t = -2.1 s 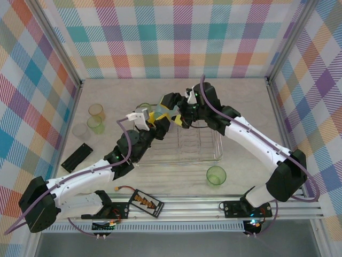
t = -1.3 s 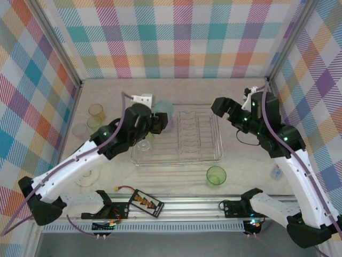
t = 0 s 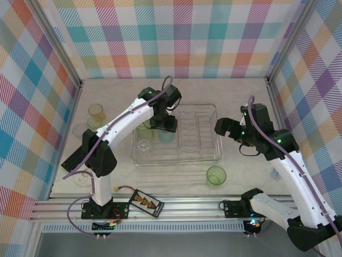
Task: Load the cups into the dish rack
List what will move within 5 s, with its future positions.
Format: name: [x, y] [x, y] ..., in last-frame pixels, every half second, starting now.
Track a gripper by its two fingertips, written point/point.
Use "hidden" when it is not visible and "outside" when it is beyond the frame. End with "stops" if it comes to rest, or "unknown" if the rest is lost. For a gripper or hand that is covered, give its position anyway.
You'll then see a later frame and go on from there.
robot's left gripper: [161, 129]/[171, 131] [162, 130]/[172, 132] [161, 128]/[170, 131] [160, 127]/[171, 130] [156, 125]/[171, 129] [155, 117]/[174, 120] [152, 110]/[171, 113] [140, 108]/[160, 111] [129, 117]/[149, 118] [131, 121]/[151, 122] [130, 123]/[150, 124]
robot's right gripper: [219, 126]/[239, 132] [218, 129]/[237, 135] [216, 132]/[236, 138] [215, 132]/[234, 139] [215, 134]/[234, 140] [220, 149]/[238, 155] [222, 165]/[238, 171] [222, 176]/[234, 180] [222, 175]/[230, 178] [222, 175]/[228, 176] [227, 178]/[227, 178]

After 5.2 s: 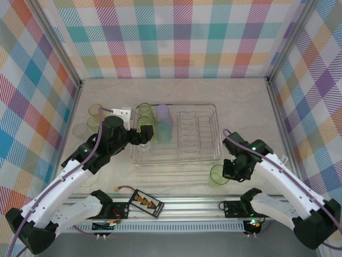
large green cup: [219, 176] [194, 150] [185, 127] [182, 116] [181, 113] [181, 112] [184, 110] [191, 105] [185, 108] [178, 112] [177, 112]
robot's left gripper: [130, 124]/[150, 126] [158, 120]/[167, 132] [171, 124]/[176, 141] [172, 117]/[177, 134] [170, 116]/[177, 136] [171, 114]/[176, 135] [172, 113]/[177, 132] [171, 107]/[176, 120] [173, 110]/[175, 123] [173, 110]/[175, 124] [173, 110]/[175, 120]
robot's right gripper: [229, 177]/[229, 177] [206, 152]/[206, 152] [192, 124]/[192, 124] [191, 119]/[191, 119] [190, 118]/[190, 118] [190, 116]/[190, 116] [192, 114]/[192, 114] [202, 107]/[202, 107] [195, 111]/[195, 111] [187, 115]/[187, 115] [184, 116]/[184, 116]

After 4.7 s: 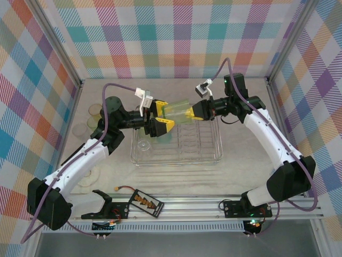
large green cup: [177, 112] [177, 112] [171, 120] [165, 127] [161, 134] [167, 143] [170, 149] [168, 152] stops
robot's left gripper: [173, 109]/[174, 123] [174, 110]/[176, 120] [171, 108]/[175, 118] [145, 115]/[156, 120] [149, 136]/[161, 137] [163, 143]/[175, 144] [162, 148]/[174, 150] [160, 149]/[173, 151] [156, 150]/[176, 153] [155, 141]/[176, 143] [99, 116]/[122, 112]
robot's right gripper: [186, 115]/[186, 115] [184, 115]/[184, 116] [183, 115]/[189, 120] [218, 119]/[237, 120] [240, 125]/[262, 132] [234, 131]/[256, 137] [231, 133]/[253, 138] [229, 132]/[250, 136] [228, 131]/[248, 135] stops

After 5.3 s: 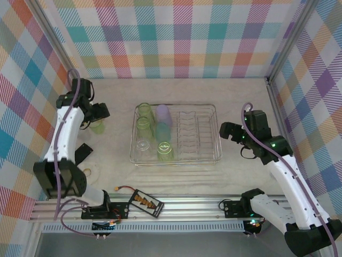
amber cup: hidden hidden [97, 112] [97, 112] [99, 108] [103, 96] [126, 83] [169, 77] [191, 85] [195, 89] [195, 89]
robot's left gripper: [87, 121]/[104, 115] [95, 104]/[107, 99] [100, 104]/[109, 101] [102, 109]/[110, 107] [104, 110]/[108, 110] [110, 106]/[110, 106] [119, 71]/[119, 71] [179, 77]/[179, 77] [192, 84]/[192, 84] [194, 89]/[194, 89] [193, 89]/[193, 89]
robot's right gripper: [224, 128]/[245, 133] [219, 127]/[239, 132] [214, 127]/[233, 131] [213, 127]/[232, 130] [213, 128]/[232, 131] [214, 127]/[234, 130] [212, 125]/[230, 127] [206, 91]/[214, 97] [197, 91]/[199, 96] [195, 87]/[198, 90] [194, 86]/[196, 89]

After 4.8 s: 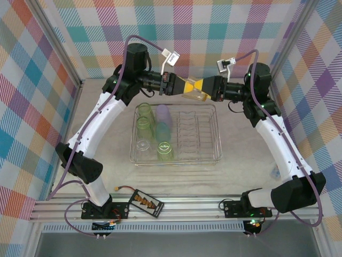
amber cup: [196, 89] [195, 89] [195, 88] [194, 87] [197, 91] [201, 97] [205, 105] [206, 112] [206, 116] [204, 118] [204, 119]
robot's left gripper: [193, 89]/[193, 89] [193, 89]/[193, 89] [193, 88]/[193, 88] [191, 85]/[191, 85] [189, 84]/[192, 85] [174, 84]/[186, 85] [115, 109]/[136, 108] [84, 137]/[102, 125] [87, 136]/[106, 125] [87, 137]/[105, 126] [93, 138]/[111, 127]
robot's right gripper: [195, 85]/[197, 89] [194, 86]/[196, 90] [195, 88]/[197, 91] [195, 88]/[196, 90] [193, 88]/[195, 91] [195, 91]/[202, 94] [204, 103]/[215, 104] [202, 115]/[212, 112] [204, 116]/[214, 112] [200, 120]/[210, 115] [202, 122]/[211, 115]

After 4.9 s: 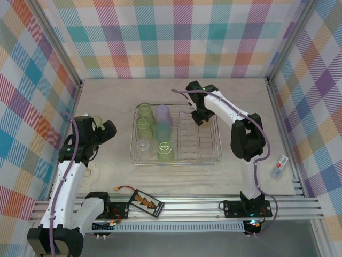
small green cup: [96, 125] [96, 125] [96, 125] [96, 125] [99, 122] [102, 120] [112, 111] [149, 74] [167, 78] [173, 80] [176, 84]
robot's left gripper: [93, 138]/[110, 127] [90, 145]/[107, 133] [88, 138]/[106, 127] [91, 124]/[106, 117] [99, 122]/[110, 117] [106, 120]/[106, 120] [110, 104]/[110, 103] [148, 70]/[148, 70] [172, 76]/[172, 76] [172, 77]/[172, 77] [175, 81]/[175, 81]
robot's right gripper: [202, 122]/[210, 115] [200, 122]/[212, 112] [196, 115]/[210, 107] [201, 110]/[217, 105] [199, 113]/[215, 110] [199, 114]/[215, 111] [207, 112]/[225, 111] [208, 83]/[216, 93] [187, 83]/[190, 92] [187, 79]/[191, 88] [178, 79]/[180, 88]

